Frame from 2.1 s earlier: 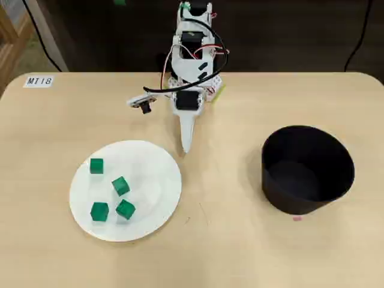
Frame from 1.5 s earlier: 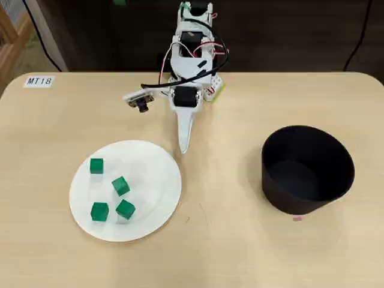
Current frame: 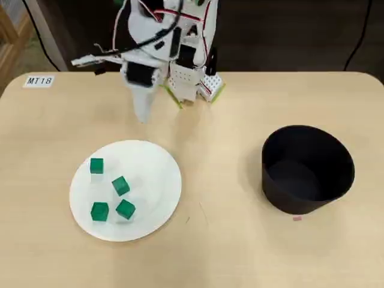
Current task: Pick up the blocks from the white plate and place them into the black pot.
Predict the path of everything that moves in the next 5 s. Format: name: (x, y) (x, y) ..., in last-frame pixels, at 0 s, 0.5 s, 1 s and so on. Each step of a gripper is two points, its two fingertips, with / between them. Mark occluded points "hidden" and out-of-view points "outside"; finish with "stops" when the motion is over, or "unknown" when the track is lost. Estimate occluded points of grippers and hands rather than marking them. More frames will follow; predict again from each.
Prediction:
green cube: (97, 166) (97, 166) (97, 166) (97, 166) (97, 166) (97, 166) (97, 166) (95, 167) (91, 168) (222, 170) (326, 145)
gripper: (140, 122)/(140, 122) (120, 121)/(120, 121) (101, 136)/(101, 136) (101, 143)/(98, 157) (102, 146)/(95, 173) (104, 152)/(97, 181) (102, 153)/(94, 177) (102, 159)/(99, 167) (92, 165)/(88, 173) (224, 171)/(227, 178) (343, 141)/(357, 143)

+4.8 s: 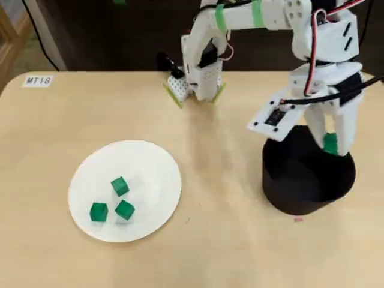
green cube: (332, 143) (317, 148) (295, 185) (282, 178) (277, 175) stops
green cube: (100, 211) (100, 211) (100, 211) (100, 211) (100, 211) (100, 211) (100, 211) (100, 211) (100, 211) (99, 210) (91, 207)
gripper: (324, 150)/(337, 154) (309, 154)/(319, 157) (289, 165)/(312, 177) (228, 164)/(228, 164) (115, 151)/(115, 151) (109, 166)/(102, 183) (102, 179)/(90, 205) (108, 188)/(96, 221) (108, 193)/(93, 229) (108, 201)/(102, 212) (98, 207)/(93, 216)

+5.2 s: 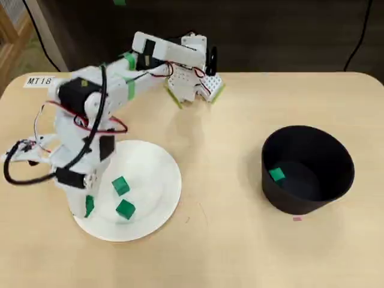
green cube: (85, 205) (245, 170) (329, 141) (319, 145) (296, 174) (293, 187) stops
gripper: (91, 204)/(84, 213) (258, 168)/(266, 173) (343, 133)/(356, 135) (302, 148)/(311, 152) (297, 153)/(328, 165) (264, 163)/(266, 165) (174, 160)/(165, 185) (147, 164)/(122, 195) (150, 169)/(121, 201) (150, 172)/(118, 204) (140, 178)/(105, 210)

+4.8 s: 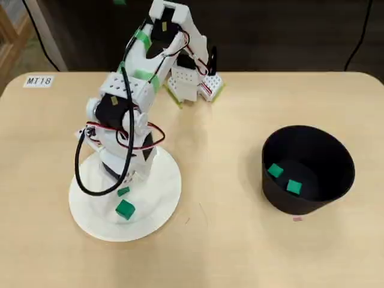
green cube: (125, 209) (125, 209) (126, 209) (129, 206) (129, 214) (160, 226) (271, 172) (314, 151) (311, 152) (308, 154) (302, 172)
gripper: (144, 176)/(109, 209) (140, 182)/(105, 213) (138, 191)/(117, 209) (135, 197)/(126, 205) (126, 209)/(117, 217) (177, 237)/(177, 246) (283, 154)/(292, 158) (323, 147)/(334, 152) (310, 152)/(320, 158) (303, 152)/(313, 158) (297, 156)/(299, 157)

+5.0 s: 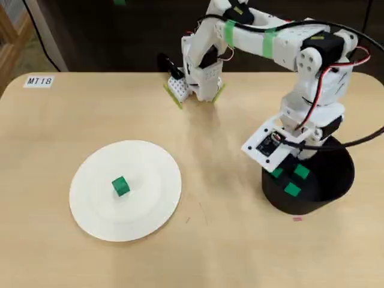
green cube: (121, 186) (121, 186) (121, 186) (121, 186) (121, 186) (121, 186) (120, 187) (118, 189) (136, 183) (232, 146) (328, 109)
gripper: (297, 156)/(299, 157) (189, 178)/(189, 178) (123, 161)/(123, 161) (123, 161)/(123, 161) (133, 159)/(111, 173) (137, 160)/(114, 178) (137, 167)/(117, 183) (134, 176)/(126, 182) (109, 195)/(100, 201) (226, 176)/(229, 178) (328, 105)/(341, 103)

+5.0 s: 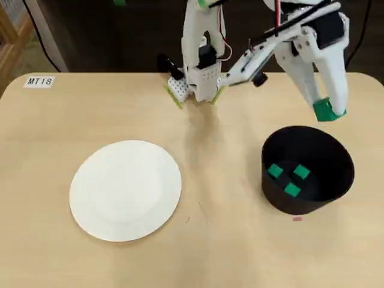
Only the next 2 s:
green cube: (328, 109) (317, 131) (307, 154) (308, 175) (311, 183)
gripper: (328, 105)/(341, 103) (302, 150)/(311, 152) (301, 164)/(310, 167) (302, 163)/(305, 164) (226, 149)/(226, 149)

